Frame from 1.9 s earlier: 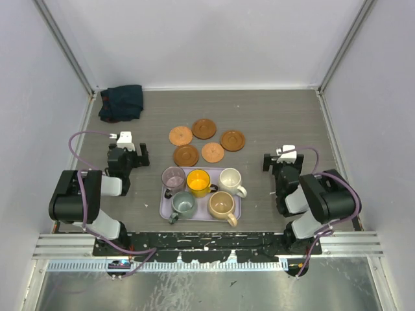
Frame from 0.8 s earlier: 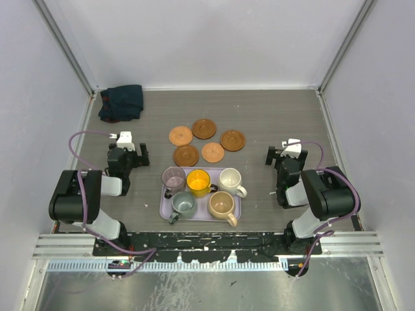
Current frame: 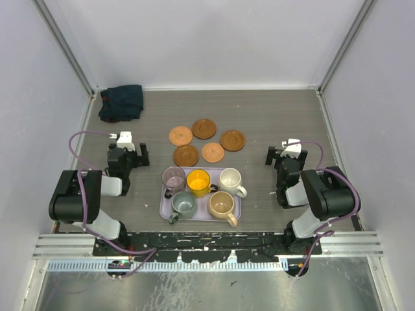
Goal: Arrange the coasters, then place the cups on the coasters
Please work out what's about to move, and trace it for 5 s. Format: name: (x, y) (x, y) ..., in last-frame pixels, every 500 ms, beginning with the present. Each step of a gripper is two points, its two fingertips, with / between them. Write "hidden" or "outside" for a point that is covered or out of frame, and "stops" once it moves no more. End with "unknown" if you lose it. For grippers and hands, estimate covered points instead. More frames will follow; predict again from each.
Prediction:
light cork coaster: (180, 135) (180, 135) (180, 135) (180, 135) (180, 135) (181, 135) (182, 135) (181, 133) (173, 131) (166, 133) (166, 133)
robot's left gripper: (126, 152)/(146, 151) (126, 152)/(146, 151) (124, 148)/(145, 148) (129, 118)/(150, 117) (165, 131)/(183, 132) (172, 138)/(190, 140) (176, 137)/(189, 139) (176, 135)/(177, 136) (161, 132)/(164, 132) (156, 136)/(163, 136) (157, 132)/(162, 132)
robot's right gripper: (274, 150)/(295, 152) (275, 150)/(296, 153) (277, 140)/(298, 144) (264, 121)/(284, 127) (229, 137)/(249, 135) (228, 140)/(247, 137) (230, 135)/(250, 134) (236, 132)/(255, 133) (240, 135)/(260, 135) (238, 146)/(242, 146) (234, 142)/(235, 142)

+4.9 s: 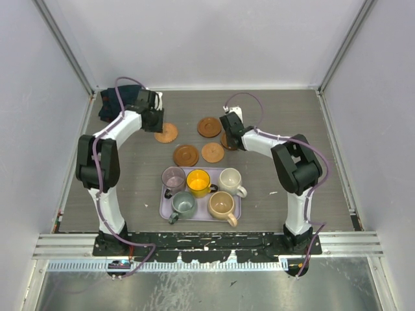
light cork coaster: (166, 133) (167, 131) (169, 124) stops
dark brown wooden coaster: (232, 140) (236, 136) (248, 126) (251, 123) stops
dark brown wooden coaster: (185, 155) (185, 155) (185, 155) (185, 155) (185, 155) (185, 155) (185, 155) (181, 154) (164, 151) (147, 144) (143, 133)
light cork coaster: (213, 152) (213, 152) (213, 152) (213, 152) (213, 152) (213, 152) (216, 152) (240, 147) (263, 142) (282, 135) (283, 127)
robot's left gripper: (157, 131)/(162, 131) (162, 134)/(166, 134) (166, 124)/(170, 125) (164, 123)/(171, 123) (167, 129)/(175, 130) (186, 153)/(194, 156) (185, 153)/(194, 156) (181, 152)/(191, 155) (161, 149)/(171, 149) (144, 142)/(155, 141) (144, 127)/(154, 125)
robot's right gripper: (235, 142)/(236, 142) (235, 134)/(235, 134) (251, 122)/(251, 122) (252, 115)/(252, 115) (220, 130)/(222, 130) (213, 152)/(214, 152) (214, 154)/(215, 154) (240, 149)/(240, 149) (264, 147)/(264, 147) (279, 136)/(280, 136) (279, 127)/(279, 127)

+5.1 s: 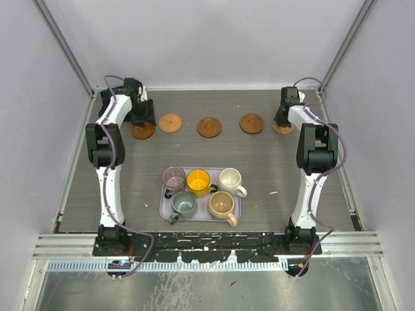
light cork coaster: (170, 122) (176, 122) (181, 122) (184, 122) stops
dark brown wooden coaster: (252, 123) (250, 123) (243, 124) (239, 124) stops
dark brown wooden coaster: (143, 130) (152, 124) (158, 126) (161, 128) (163, 131) (162, 133) (159, 132) (158, 129) stops
light cork coaster: (283, 125) (273, 121) (265, 123) (262, 126) (259, 128) (260, 133) (262, 131) (263, 127) stops
robot's left gripper: (146, 126)/(156, 124) (158, 123)/(168, 122) (164, 126)/(174, 125) (166, 129)/(176, 128) (167, 133)/(177, 132) (162, 132)/(175, 130) (157, 130)/(170, 128) (158, 126)/(170, 124) (154, 107)/(168, 106) (148, 135)/(162, 132) (137, 141)/(154, 137)
robot's right gripper: (278, 126)/(278, 126) (267, 123)/(267, 123) (261, 126)/(261, 126) (257, 128)/(257, 128) (255, 131)/(255, 131) (257, 134)/(257, 134) (259, 132)/(259, 132) (260, 127)/(260, 127) (259, 112)/(260, 113) (210, 118)/(211, 118) (195, 120)/(197, 120)

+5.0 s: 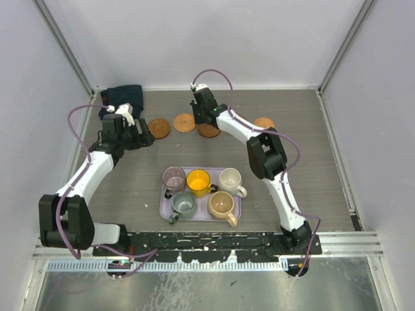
robot's left gripper: (137, 141)/(153, 138) (138, 141)/(154, 138) (137, 140)/(154, 137) (138, 140)/(154, 137) (139, 142)/(155, 138) (140, 141)/(156, 137) (145, 143)/(160, 140) (151, 144)/(166, 141) (155, 143)/(170, 141) stops
robot's right gripper: (195, 120)/(197, 119) (185, 121)/(187, 120) (184, 125)/(186, 125) (182, 130)/(184, 130) (187, 128)/(189, 128) (189, 123)/(191, 123) (206, 118)/(208, 118) (233, 121)/(235, 121) (237, 126)/(239, 126) (239, 128)/(240, 128) (235, 110)/(236, 110)

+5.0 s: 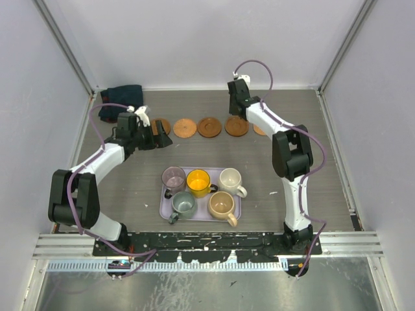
robot's right gripper: (235, 111)/(237, 111) (214, 119)/(215, 119) (211, 128)/(212, 128) (214, 127)/(216, 127) (217, 126)/(218, 126) (213, 125)/(214, 125) (213, 134)/(214, 133) (215, 136)/(217, 135) (211, 146)/(212, 145) (207, 140)/(209, 140) (206, 137)/(207, 137)

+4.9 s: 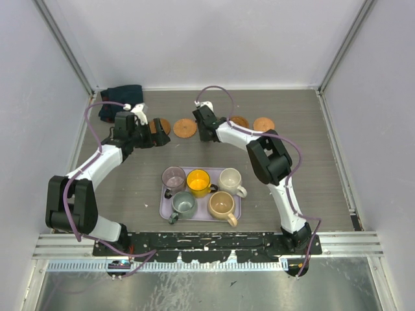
cream white mug: (231, 181) (231, 181) (231, 181) (231, 181) (231, 181) (231, 181) (231, 181) (231, 181) (231, 178) (235, 166) (242, 124)
robot's left gripper: (152, 141)/(170, 139) (152, 142)/(170, 139) (154, 141)/(171, 138) (151, 140)/(170, 141) (146, 150)/(166, 151) (148, 157)/(167, 157) (148, 161)/(167, 161) stops
robot's right gripper: (206, 137)/(207, 137) (210, 136)/(212, 136) (239, 126)/(258, 127) (249, 126)/(268, 130) (239, 147)/(256, 145) (242, 180)/(256, 178) (237, 195)/(250, 192) (237, 196)/(244, 194) (235, 194)/(238, 193) (238, 182)/(242, 181) (244, 142)/(248, 142)

